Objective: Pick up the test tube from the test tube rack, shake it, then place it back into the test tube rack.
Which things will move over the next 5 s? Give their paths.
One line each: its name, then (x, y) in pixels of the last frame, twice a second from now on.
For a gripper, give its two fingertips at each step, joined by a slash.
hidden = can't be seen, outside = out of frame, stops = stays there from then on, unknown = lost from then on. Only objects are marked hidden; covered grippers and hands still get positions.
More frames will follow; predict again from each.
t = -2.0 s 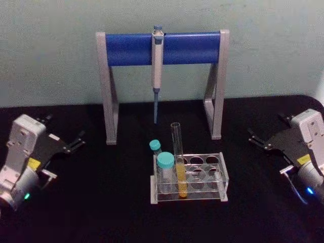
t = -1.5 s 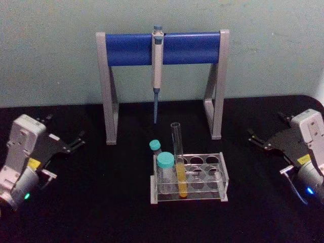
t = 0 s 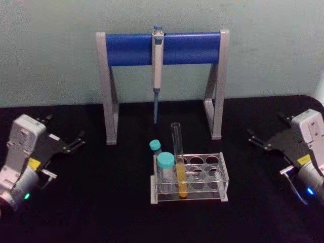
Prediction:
robot's right gripper: (251, 130)/(280, 114) (238, 143)/(266, 125) (207, 159)/(230, 139) (180, 162)/(200, 140) (169, 152)/(187, 132) (166, 153)/(184, 132) (165, 153)/(184, 132) (167, 149)/(181, 134) (173, 144)/(178, 139) (173, 144)/(178, 139) (175, 141)/(179, 136)

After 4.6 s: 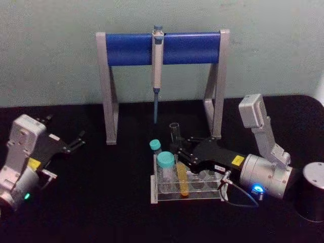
glass test tube with orange liquid: (180, 160) (181, 156) (184, 149) (187, 128) (194, 108) (206, 111) (203, 124) (191, 111) (201, 105) (209, 110) (199, 123)
robot's right gripper: (173, 144)/(178, 139) (176, 142)/(180, 137) (181, 138)/(186, 132) (185, 111)/(190, 105) (192, 92)/(197, 87) (207, 96)/(213, 91) (198, 113)/(203, 108) (190, 95)/(195, 89) (197, 90)/(203, 85) (210, 96)/(216, 92) (193, 111)/(198, 105)

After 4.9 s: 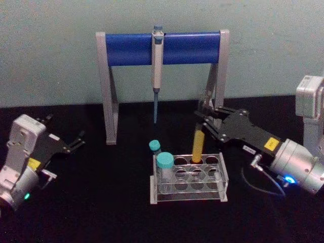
glass test tube with orange liquid: (201, 127) (193, 108) (201, 103) (201, 104) (214, 105) (202, 117) (196, 120) (200, 111) (202, 107) (202, 109) (199, 118)
robot's right gripper: (197, 112)/(202, 106) (192, 93)/(198, 88) (200, 88)/(206, 84) (200, 89)/(206, 85) (213, 91)/(219, 86) (206, 113)/(212, 107) (194, 98)/(199, 93) (200, 92)/(206, 87) (201, 92)/(207, 88) (201, 92)/(207, 88) (197, 102)/(203, 96)

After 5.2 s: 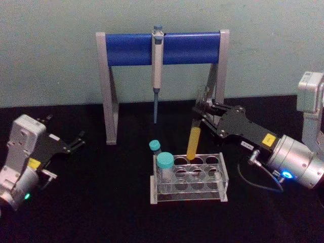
glass test tube with orange liquid: (197, 124) (191, 136) (187, 141) (185, 146) (184, 154) (183, 159) stops
robot's right gripper: (195, 109)/(200, 103) (189, 122)/(193, 116) (185, 127)/(189, 121) (183, 131)/(187, 126) (181, 140)/(185, 134) (179, 146)/(183, 141) (178, 148)/(183, 143) (179, 148)/(183, 143) (175, 150)/(185, 139) (171, 156)/(189, 135) (172, 153)/(190, 131)

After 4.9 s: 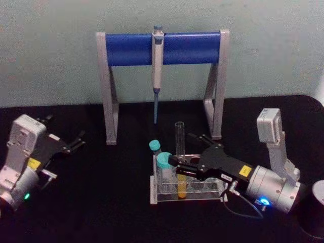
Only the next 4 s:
robot's right gripper: (171, 156)/(190, 135) (187, 117)/(210, 94) (234, 99)/(266, 85) (236, 132)/(267, 122) (232, 149)/(260, 140) stops

